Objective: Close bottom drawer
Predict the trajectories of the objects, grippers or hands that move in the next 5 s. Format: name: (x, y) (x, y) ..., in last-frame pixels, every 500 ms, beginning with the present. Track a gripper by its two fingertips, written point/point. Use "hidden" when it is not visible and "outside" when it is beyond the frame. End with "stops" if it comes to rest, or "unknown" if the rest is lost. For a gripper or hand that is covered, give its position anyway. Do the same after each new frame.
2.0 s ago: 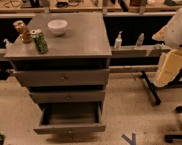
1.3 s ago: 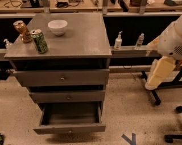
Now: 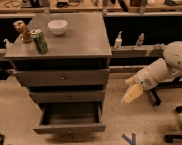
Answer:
robot gripper with yellow fingers: (126, 82)/(123, 103) (111, 102)/(110, 113) (101, 120)/(100, 122) (98, 122)/(97, 125) (95, 125)/(94, 127) (94, 126)/(94, 128) (91, 128)/(90, 129) (87, 132)/(87, 133) (85, 133)/(85, 134) (84, 134)/(83, 136) (83, 138)/(82, 139)

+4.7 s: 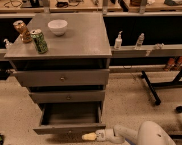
grey wooden drawer: (71, 119) (71, 119) (71, 119) (71, 118) (71, 116) (71, 114) (71, 113) (71, 111) (71, 110) (71, 109) (71, 108)
robot gripper with yellow fingers: (83, 136)/(82, 138) (82, 139)/(82, 140) (82, 137)/(81, 138) (80, 133)/(80, 134) (80, 129)/(79, 131) (80, 127)/(79, 129) (80, 125)/(79, 126) (80, 122)/(79, 124) (80, 120)/(79, 122) (79, 119)/(78, 120) (79, 117)/(78, 118)

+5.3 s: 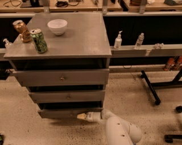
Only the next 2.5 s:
robot gripper with yellow fingers: (78, 116)/(77, 117) (80, 112)/(79, 113) (80, 111)/(79, 112) (81, 111)/(80, 112) (81, 112)/(80, 113) (81, 113)/(80, 114)

